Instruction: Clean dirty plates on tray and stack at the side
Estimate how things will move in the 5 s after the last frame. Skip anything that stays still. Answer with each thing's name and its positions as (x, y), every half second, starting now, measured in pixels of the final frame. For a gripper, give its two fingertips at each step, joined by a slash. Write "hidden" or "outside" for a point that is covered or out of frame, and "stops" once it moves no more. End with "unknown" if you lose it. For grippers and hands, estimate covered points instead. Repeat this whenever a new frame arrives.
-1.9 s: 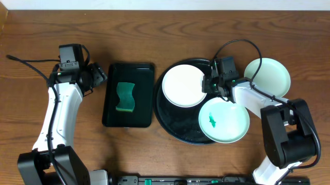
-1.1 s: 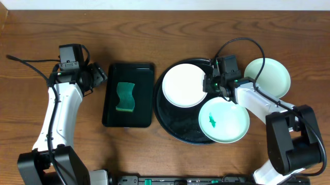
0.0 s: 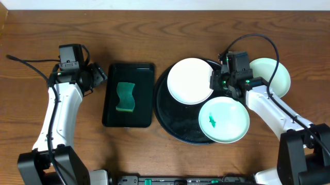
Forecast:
white plate: (190, 81) (191, 82) (174, 76) (156, 70) (142, 68) (140, 65) (140, 58) (136, 57) (133, 53) (127, 52) (126, 50)
robot's right gripper: (213, 77)/(213, 77) (214, 77)/(214, 77) (210, 54)/(210, 54) (182, 53)/(182, 53) (163, 59)/(163, 59) (161, 56)/(161, 56) (160, 45)/(160, 45) (154, 44)/(154, 44) (151, 39)/(151, 39) (141, 39)/(141, 39) (138, 35)/(138, 35)

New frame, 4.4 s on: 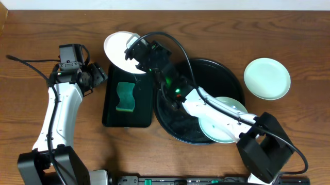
white plate: (127, 52) (126, 50) (126, 48) (125, 46) (125, 47) (125, 47) (129, 52) (134, 59) (138, 66) (139, 69) (140, 69)
robot's right gripper: (143, 39)/(143, 39) (139, 35)/(139, 35) (134, 37)/(134, 37) (135, 37)/(135, 37) (135, 37)/(135, 37) (135, 37)/(135, 37) (136, 40)/(136, 40) (138, 45)/(138, 45) (141, 52)/(141, 52) (143, 55)/(143, 55) (143, 55)/(143, 55)

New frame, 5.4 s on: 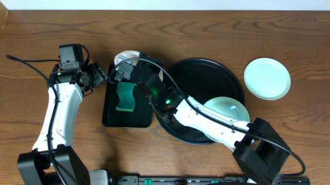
white plate: (139, 68) (140, 66) (144, 55) (150, 42) (171, 41) (215, 50) (265, 68) (266, 73) (268, 77) stops
robot's right gripper: (142, 54)/(142, 54) (144, 56)/(144, 56) (145, 43)/(145, 43) (180, 34)/(180, 34) (189, 33)/(189, 33) (243, 57)/(243, 57) (288, 82)/(288, 82) (288, 93)/(288, 93) (285, 95)/(286, 96) (276, 81)/(290, 95) (243, 80)/(261, 86)

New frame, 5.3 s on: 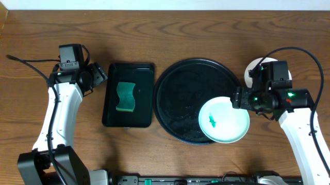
mint plate with green smear: (224, 120) (224, 120) (224, 120) (219, 118) (211, 97) (211, 82) (209, 80) (206, 82) (203, 84) stops
robot's right gripper: (231, 98)/(251, 101) (232, 114)/(250, 118) (238, 123)/(250, 126) (242, 128)/(242, 128) (232, 107)/(232, 107) (232, 90)/(232, 90) (223, 93)/(223, 93) (218, 88)/(229, 93) (228, 70)/(245, 71) (226, 81)/(233, 81) (226, 82)/(231, 82)

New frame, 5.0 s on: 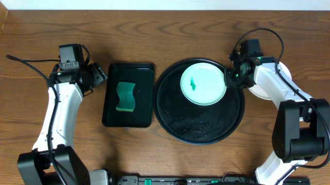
robot's right gripper: (226, 83)/(231, 83) (225, 81)/(230, 81) (226, 82)/(226, 82) (223, 83)/(223, 83) stops

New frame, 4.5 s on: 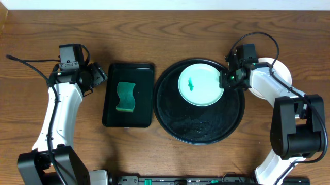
robot's left gripper: (82, 85)/(100, 74) (82, 85)/(100, 74) (79, 82)/(101, 69) (109, 80)/(122, 77) (122, 80)/(143, 79) (120, 90)/(132, 89) (118, 92)/(129, 91) (118, 89)/(129, 87) (119, 93)/(130, 92) stops

